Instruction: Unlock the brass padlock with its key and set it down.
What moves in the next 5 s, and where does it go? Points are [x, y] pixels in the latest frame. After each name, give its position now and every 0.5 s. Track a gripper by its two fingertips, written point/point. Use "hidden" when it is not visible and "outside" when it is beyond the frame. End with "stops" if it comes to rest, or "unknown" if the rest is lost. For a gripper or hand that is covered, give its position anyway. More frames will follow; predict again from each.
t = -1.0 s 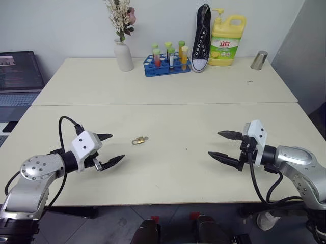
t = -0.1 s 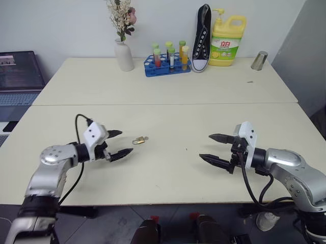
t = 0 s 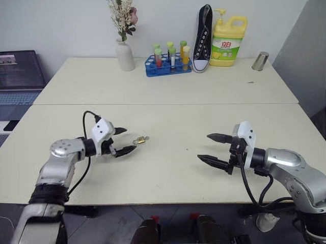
brass padlock: [139, 141] [139, 141] [138, 141] [156, 141] [174, 142] [182, 142] [183, 142] stops
small metal key: [146, 138] [146, 138] [145, 139] [164, 140] [183, 142] [192, 143] [192, 143] stops
left gripper: [127, 130]/[137, 146] [137, 128]/[145, 144] [142, 137]/[143, 143] [161, 137]/[161, 144] [180, 137]/[179, 145] [189, 137]/[187, 146] [190, 138]/[188, 146] [190, 139]/[188, 146] stops
right gripper: [207, 136]/[197, 155] [205, 139]/[194, 159] [206, 139]/[195, 157] [202, 138]/[192, 156] [199, 138]/[188, 154] [195, 138]/[187, 150] [191, 141]/[188, 146] [190, 143]/[190, 144] [189, 145]/[189, 146] [189, 144]/[187, 147] [189, 139]/[185, 148]

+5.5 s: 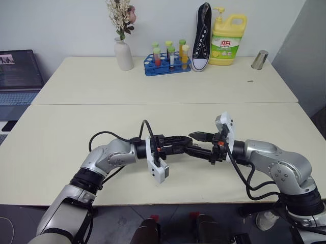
small metal key: [195, 145] [195, 144] [195, 144] [197, 143] [200, 142] [200, 143] [201, 142] [201, 143] [201, 144] [199, 145] [193, 146]
left gripper: [192, 140]/[190, 147] [191, 140]/[189, 148] [191, 139]/[188, 149] [186, 134]/[186, 141] [182, 128]/[183, 130] [182, 139]/[181, 143] [186, 139]/[186, 141] [186, 140]/[186, 143] [180, 141]/[180, 145] [169, 146]/[169, 159] [162, 144]/[164, 171]
right gripper: [188, 135]/[182, 149] [186, 137]/[182, 147] [184, 141]/[182, 145] [185, 140]/[184, 144] [188, 139]/[187, 143] [188, 140]/[187, 145] [190, 139]/[188, 143] [189, 139]/[187, 144] [190, 141]/[188, 146] [189, 143]/[187, 148] [184, 144]/[181, 149]

